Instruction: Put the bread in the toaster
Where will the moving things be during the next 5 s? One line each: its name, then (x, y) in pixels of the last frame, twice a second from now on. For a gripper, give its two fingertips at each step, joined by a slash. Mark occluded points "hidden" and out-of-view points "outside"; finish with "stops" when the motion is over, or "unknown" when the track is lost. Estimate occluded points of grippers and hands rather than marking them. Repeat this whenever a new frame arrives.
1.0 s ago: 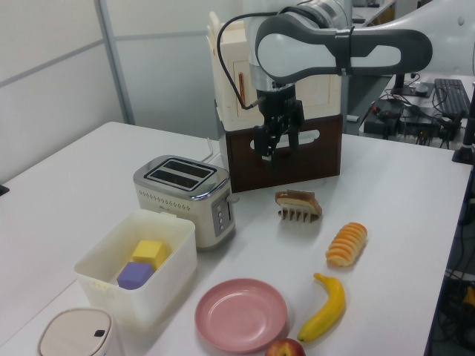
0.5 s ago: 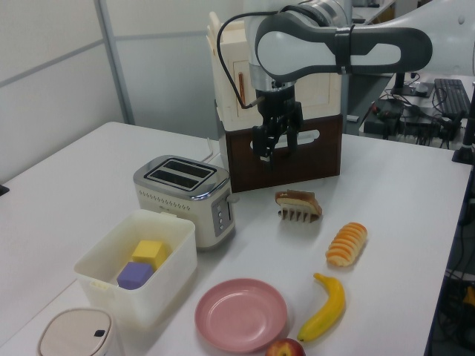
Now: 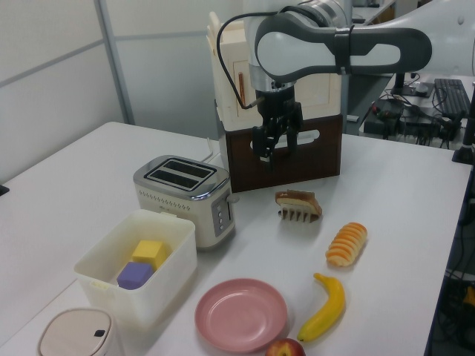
slice of bread: (298, 205) (298, 205) (298, 205) (298, 205) (298, 205) (298, 205) (298, 205) (297, 203) (285, 185) (251, 144) (213, 132)
gripper: (292, 150)/(270, 168) (291, 151)/(269, 170) (279, 156)/(257, 175) (266, 164)/(245, 183) (259, 159)/(237, 178) (268, 165)/(254, 189) (288, 180)/(279, 205) (292, 191)/(288, 207) (283, 172)/(282, 175) (253, 130)/(252, 132) (219, 114)/(216, 115)

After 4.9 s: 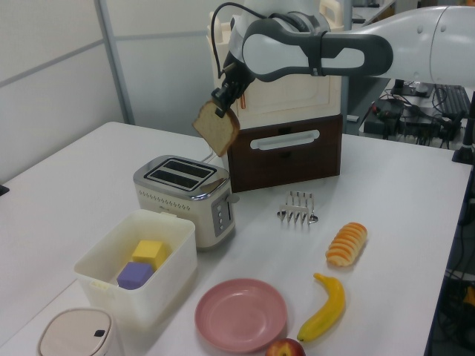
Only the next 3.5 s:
slice of bread: (217, 128) (196, 151) (189, 150) (198, 151) (196, 154) (186, 166) stops
gripper: (221, 113)/(219, 114) (201, 137)/(198, 138) (193, 135)/(190, 137) (203, 138)/(201, 139) (206, 139)/(200, 142) (215, 130)/(190, 141) (261, 150)/(238, 167) (287, 157)/(265, 175)

